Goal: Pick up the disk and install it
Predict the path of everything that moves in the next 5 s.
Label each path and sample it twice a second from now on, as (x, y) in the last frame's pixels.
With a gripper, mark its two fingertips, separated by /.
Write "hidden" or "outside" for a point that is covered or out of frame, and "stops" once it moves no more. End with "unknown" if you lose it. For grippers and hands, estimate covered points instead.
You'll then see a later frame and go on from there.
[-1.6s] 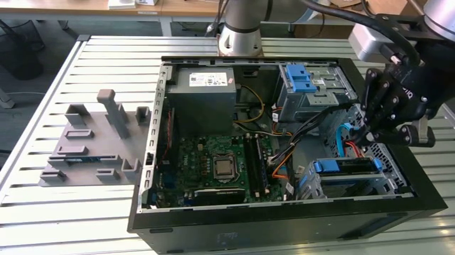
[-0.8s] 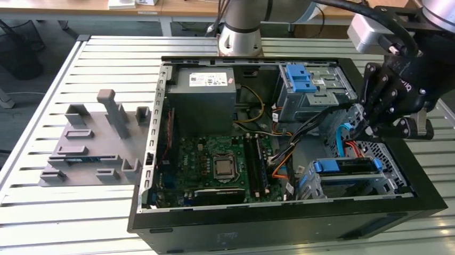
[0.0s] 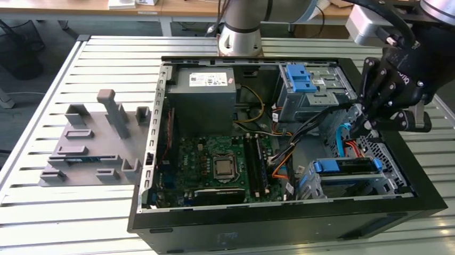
gripper: (360, 131)/(360, 132) (357, 128)/(357, 128) (357, 128)/(357, 128) (357, 128)/(358, 130) (356, 127)/(358, 131) (354, 125)/(358, 133) (353, 126)/(356, 134) (351, 129)/(354, 136) (350, 131)/(352, 138) (349, 134)/(351, 137) (347, 131)/(348, 134)

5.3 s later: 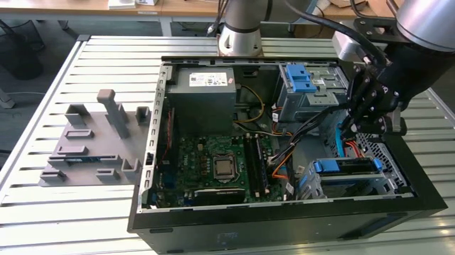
gripper: (347, 131)/(348, 134) (347, 134)/(348, 137) (348, 138)/(349, 141) (348, 139)/(349, 142) (348, 139)/(349, 143) (348, 141)/(349, 144) (348, 143)/(349, 146) (348, 147)/(349, 150) (349, 150)/(350, 153) (349, 151)/(350, 155) (349, 154)/(350, 157)

